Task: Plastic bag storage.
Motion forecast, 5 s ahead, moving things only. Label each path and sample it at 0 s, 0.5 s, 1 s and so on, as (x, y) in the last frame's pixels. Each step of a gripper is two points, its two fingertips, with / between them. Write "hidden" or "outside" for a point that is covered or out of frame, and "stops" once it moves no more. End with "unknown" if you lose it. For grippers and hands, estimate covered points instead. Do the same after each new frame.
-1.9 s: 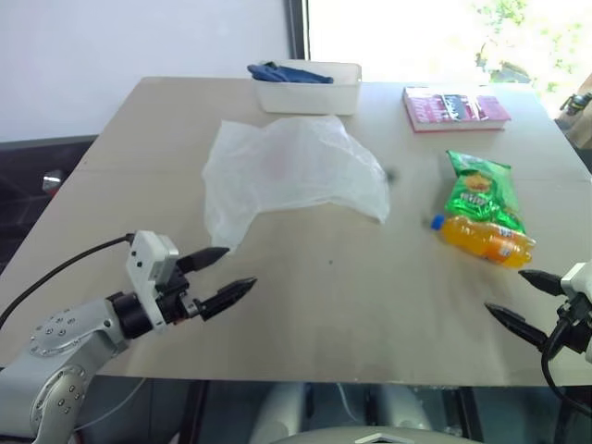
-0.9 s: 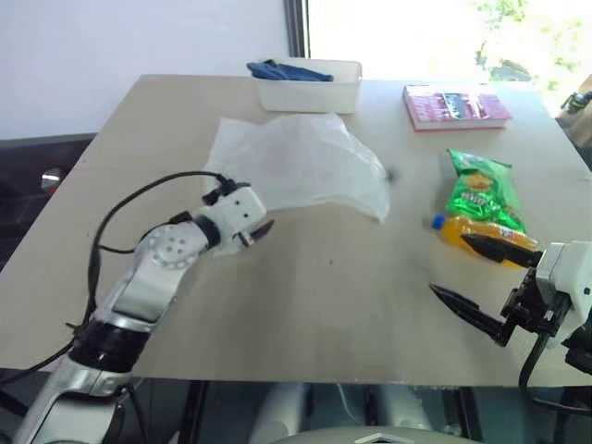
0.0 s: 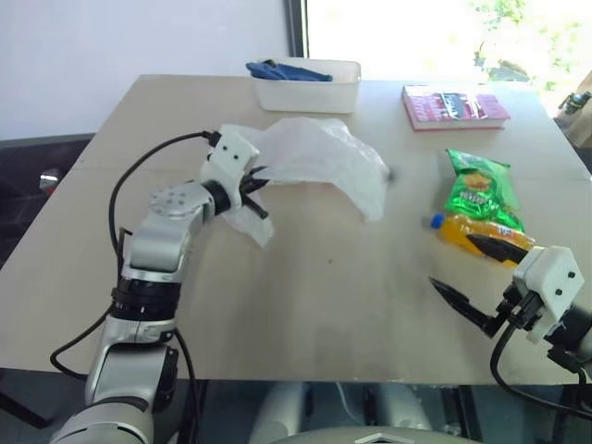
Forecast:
white plastic bag: (296, 166) (330, 187) (333, 192) (327, 192) (317, 173) (320, 173) (322, 172) (326, 172) (330, 171) (315, 173) (304, 175)
orange drink bottle: (485, 240) (485, 240) (485, 240) (485, 240) (482, 237) (481, 236) (474, 229) (426, 219) (368, 208) (320, 191) (273, 190)
green chip packet: (484, 191) (484, 191) (484, 191) (484, 191) (484, 191) (484, 191) (482, 185) (477, 181) (473, 178) (467, 177) (465, 177)
left gripper: (268, 166)/(269, 180) (290, 183)/(290, 211) (295, 188)/(295, 214) (295, 186)/(297, 204) (291, 134)/(293, 140) (292, 136)/(294, 140) (292, 137)/(294, 140) (308, 150)/(310, 153) (328, 167)/(330, 170) (321, 176)/(323, 179) (303, 162)/(305, 165)
right gripper: (466, 235)/(428, 277) (461, 240)/(424, 281) (458, 247)/(423, 290) (459, 249)/(424, 293) (476, 235)/(444, 278) (488, 224)/(470, 261) (494, 222)/(474, 259) (443, 217)/(423, 248) (378, 210)/(360, 233) (351, 184)/(333, 201) (347, 172)/(331, 185)

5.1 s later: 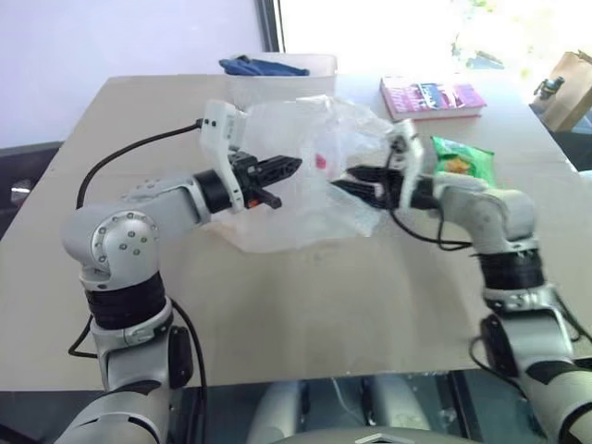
white plastic bag: (302, 176) (304, 179) (309, 182) (312, 184) (314, 184) (316, 185) (311, 184) (309, 182) (300, 168) (265, 123) (266, 125)
orange drink bottle: (264, 190) (260, 191) (261, 194) (261, 194) (261, 194) (261, 194) (261, 194) (261, 194) (259, 196) (243, 193) (237, 192)
green chip packet: (464, 177) (469, 178) (472, 180) (476, 181) (477, 181) (479, 182) (479, 183) (482, 184) (478, 182) (473, 180) (466, 175)
left gripper: (300, 159)/(302, 162) (300, 164)/(310, 171) (307, 172)/(328, 184) (308, 183)/(327, 200) (320, 195)/(334, 218) (332, 208)/(341, 237) (350, 220)/(353, 247) (368, 229)/(366, 249) (339, 178)/(341, 184) (285, 138)/(288, 142) (261, 141)/(264, 145)
right gripper: (346, 169)/(330, 182) (388, 171)/(366, 199) (407, 183)/(384, 218) (400, 205)/(382, 244) (399, 213)/(383, 254) (397, 221)/(384, 264) (433, 227)/(413, 272) (463, 233)/(434, 280) (465, 226)/(433, 266) (478, 195)/(444, 230) (474, 178)/(452, 201)

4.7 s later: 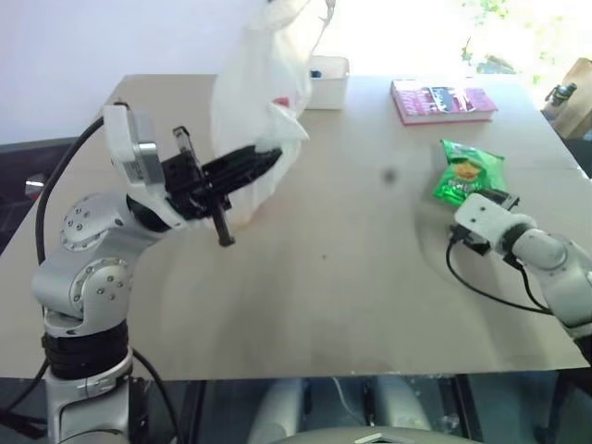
white plastic bag: (259, 113) (271, 134) (281, 148) (290, 151) (283, 164) (283, 149) (289, 150) (287, 162) (279, 162) (275, 159) (270, 159)
green chip packet: (472, 179) (461, 171) (434, 169) (382, 175) (361, 146) (346, 124) (327, 143) (304, 170) (296, 169) (309, 167) (318, 172)
left gripper: (279, 148)/(282, 152) (249, 137)/(252, 141) (237, 136)/(240, 139) (251, 148)/(254, 152) (267, 182)/(269, 186) (269, 194)/(271, 197) (270, 186)/(272, 190) (272, 179)/(274, 183) (261, 160)/(264, 163) (253, 134)/(256, 137) (243, 116)/(246, 120)
right gripper: (481, 188)/(450, 218) (469, 171)/(454, 190) (445, 162)/(439, 175) (402, 166)/(397, 180) (384, 134)/(380, 146) (376, 109)/(373, 120) (342, 127)/(342, 136) (302, 153)/(305, 162) (301, 141)/(308, 168) (331, 122)/(329, 170) (360, 134)/(346, 178)

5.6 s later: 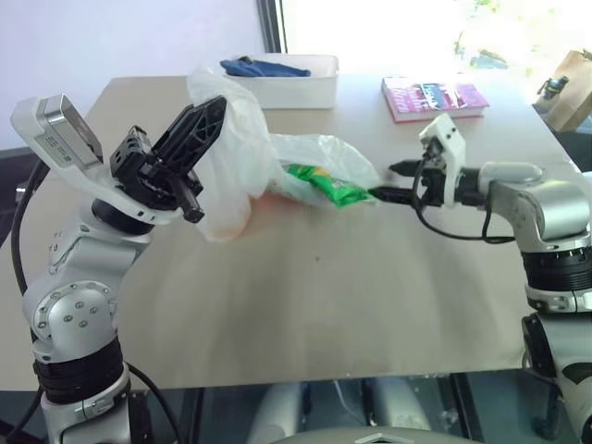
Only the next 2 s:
white plastic bag: (264, 162) (267, 140) (346, 105) (372, 145) (384, 199)
orange drink bottle: (231, 203) (231, 198) (319, 191) (348, 183) (359, 179)
green chip packet: (324, 183) (320, 157) (364, 104) (381, 136) (388, 190)
left gripper: (222, 96)/(226, 100) (198, 43)/(203, 47) outside outside (246, 205)/(276, 235)
right gripper: (388, 167)/(367, 191) (384, 134)/(381, 142) outside outside (493, 253)/(451, 287)

